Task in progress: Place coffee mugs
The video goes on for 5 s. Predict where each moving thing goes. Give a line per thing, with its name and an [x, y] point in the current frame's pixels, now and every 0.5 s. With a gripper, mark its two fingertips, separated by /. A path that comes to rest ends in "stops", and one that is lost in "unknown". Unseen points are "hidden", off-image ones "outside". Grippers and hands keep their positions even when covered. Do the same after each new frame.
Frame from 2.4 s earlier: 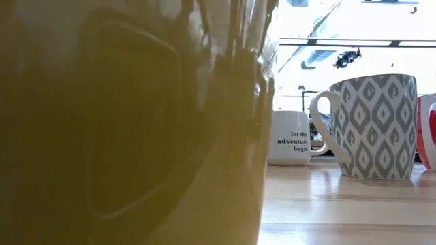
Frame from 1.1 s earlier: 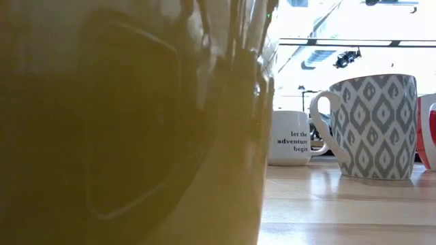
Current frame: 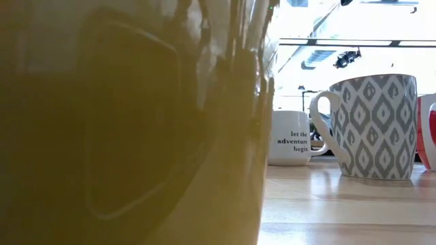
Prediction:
robot's left gripper: outside outside outside [193, 4]/outside [193, 65]/[194, 61] [194, 104]/[194, 103] [201, 85]/[201, 83] [202, 83]/[201, 79] [199, 85]/[199, 82] [197, 100]/[196, 98] [200, 107]/[199, 106]
robot's right gripper: outside outside outside outside/[316, 7] [337, 27]/[331, 35] [337, 28]/[331, 35] stops

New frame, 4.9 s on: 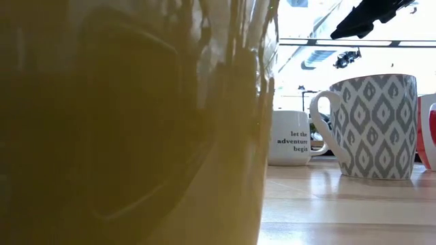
robot's left gripper: [200, 103]/[199, 102] [201, 118]/[201, 118] [201, 117]/[201, 117] [206, 102]/[206, 102] [210, 69]/[210, 69] [223, 30]/[224, 29] [246, 24]/[246, 24] [255, 50]/[255, 50] [261, 49]/[261, 49] [236, 52]/[236, 52] [225, 62]/[225, 62]

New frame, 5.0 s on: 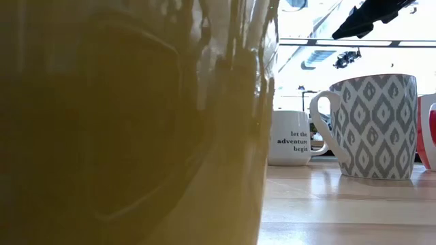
blue and white patterned mug: hidden hidden [245, 109] [248, 121] [248, 127] stops
robot's left gripper: [225, 62]/[225, 62] [241, 73]/[241, 73] [253, 80]/[253, 79] [255, 95]/[255, 94] [257, 98]/[258, 96] [257, 99]/[258, 94] [256, 90]/[257, 81] [248, 34]/[241, 21] [215, 7]/outside outside outside
robot's right gripper: [340, 31]/[333, 38] [339, 30]/[333, 37] [336, 23]/[330, 31] [336, 20]/[329, 29] [336, 20]/[329, 28] [336, 20]/[329, 29] [338, 20]/[331, 28] [340, 14]/[332, 24] [333, 3]/[325, 13] [318, 8]/[311, 18] [309, 2]/[302, 12]

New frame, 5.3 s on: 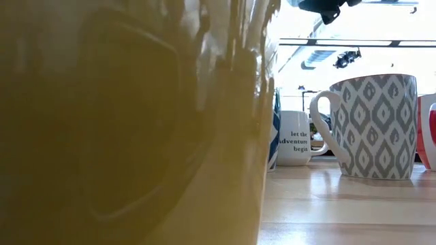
robot's left gripper: outside outside [172, 11]/outside [176, 14]/[171, 0] [176, 14]/[171, 1] [176, 14]/[171, 0] [176, 14]/[171, 1] [174, 19]/[169, 6] [174, 20]/[168, 8] [171, 27]/[165, 15] [171, 27]/[165, 15]
robot's right gripper: outside/[299, 6] outside outside/[251, 1] [247, 30]/[241, 38] [253, 59]/[244, 66] [254, 105]/[245, 108] [241, 113]/[234, 115] [235, 127]/[235, 127] [217, 51]/[217, 51] [228, 29]/[228, 29] [243, 56]/[243, 56]

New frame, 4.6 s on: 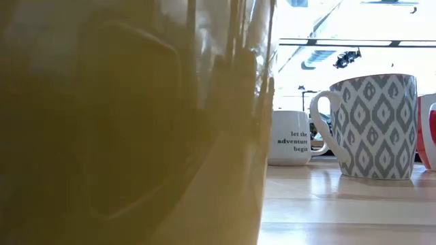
robot's right gripper: [229, 31]/[229, 31] [246, 60]/[246, 60] [251, 93]/[251, 93] [246, 116]/[246, 116] [244, 118]/[244, 118] [249, 119]/[249, 119] [252, 120]/[252, 120] [251, 120]/[251, 120] [248, 119]/[251, 120] [249, 115]/[251, 116] [249, 90]/[251, 90]

